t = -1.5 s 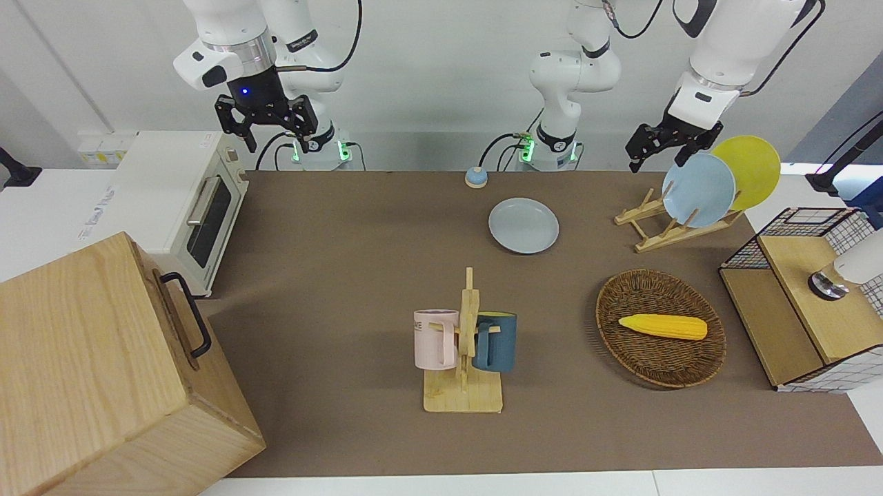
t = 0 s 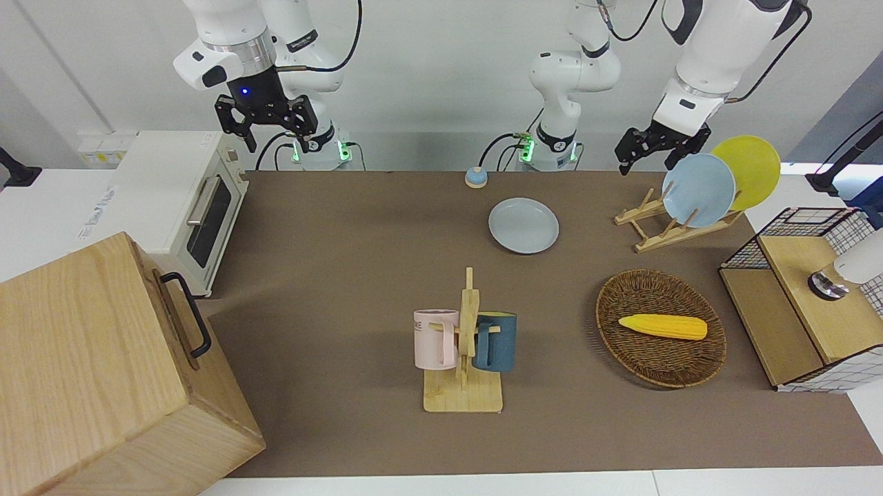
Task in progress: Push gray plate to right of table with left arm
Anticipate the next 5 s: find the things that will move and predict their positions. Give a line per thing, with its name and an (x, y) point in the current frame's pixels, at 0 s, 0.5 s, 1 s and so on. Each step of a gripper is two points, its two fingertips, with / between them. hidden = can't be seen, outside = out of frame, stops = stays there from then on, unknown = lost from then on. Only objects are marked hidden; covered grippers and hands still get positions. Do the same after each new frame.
gray plate: (523, 226) (523, 226) (523, 226) (523, 226) (523, 226) (523, 226) (521, 226) (505, 227) (469, 227) (431, 234) (409, 237)
right gripper: (624, 174)/(669, 168) (607, 197)/(647, 191) (573, 211)/(607, 207) (560, 214)/(592, 210) (546, 216)/(573, 214) (547, 216)/(562, 215) (549, 215)/(553, 215) (532, 215)/(536, 215) (496, 215)/(501, 215) (459, 220)/(463, 220) (436, 223)/(440, 223)

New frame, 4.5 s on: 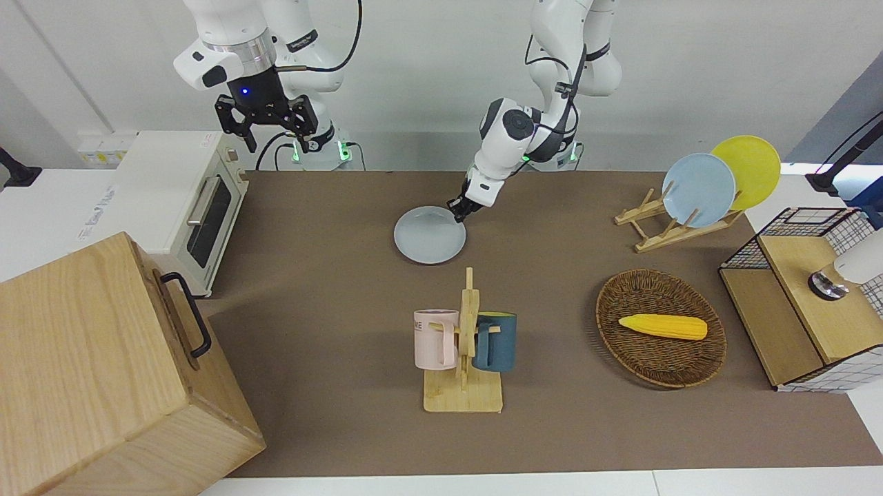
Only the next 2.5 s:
gray plate: (429, 234) (407, 237) (386, 238) stops
right gripper: (457, 220)/(461, 220) (435, 223)/(439, 223) (417, 226)/(421, 226) (417, 213)/(421, 213) (491, 208)/(495, 208) (541, 207)/(545, 207)

